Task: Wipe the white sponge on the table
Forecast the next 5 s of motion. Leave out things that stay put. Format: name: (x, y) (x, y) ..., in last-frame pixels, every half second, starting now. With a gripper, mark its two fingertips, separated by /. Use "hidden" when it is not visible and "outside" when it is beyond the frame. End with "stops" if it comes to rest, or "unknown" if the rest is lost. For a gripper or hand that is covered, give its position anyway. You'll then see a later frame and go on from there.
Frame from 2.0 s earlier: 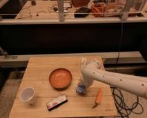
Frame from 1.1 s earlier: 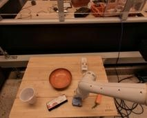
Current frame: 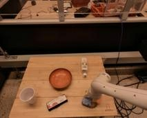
blue-grey sponge: (87, 101) (93, 97) (93, 97) (87, 87) (79, 86) (78, 93) (83, 104) (92, 104) (94, 96) (89, 91) (79, 94)
orange carrot: (99, 98) (102, 98) stops
robot's right gripper: (93, 100)/(90, 99) (98, 97)/(96, 95) (98, 95)/(96, 94) (92, 82)/(90, 81) (84, 84)/(81, 83) (83, 92)/(80, 91) (87, 102)/(84, 100) (97, 102)/(95, 101) (98, 95)/(96, 93) (93, 89)/(90, 88) (84, 91)/(81, 90)

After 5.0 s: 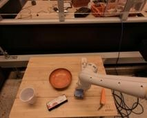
blue-grey sponge: (79, 94) (80, 103) (86, 106) (94, 105) (95, 96) (88, 92) (80, 94) (81, 105) (88, 108) (93, 107) (93, 101)
robot's right gripper: (84, 91)/(81, 90) (85, 100)/(82, 99) (92, 105)/(89, 104) (99, 104)/(97, 103) (99, 95)/(98, 94) (91, 89)/(89, 89) (84, 92)/(83, 91) (85, 102)/(83, 101) (93, 106)/(91, 105) (98, 105)/(96, 104) (98, 101)/(97, 100)

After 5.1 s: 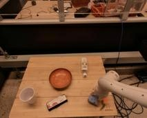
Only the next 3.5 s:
blue-grey sponge: (93, 100) (87, 97) (81, 94) (81, 102) (88, 106) (95, 102) (92, 93) (86, 91)
robot's right gripper: (98, 98)/(97, 97) (95, 90)/(94, 89) (84, 89)/(82, 89) (84, 99)/(83, 99) (93, 105)/(92, 104) (100, 100)/(99, 99) (97, 90)/(95, 89) (86, 90)/(85, 89)

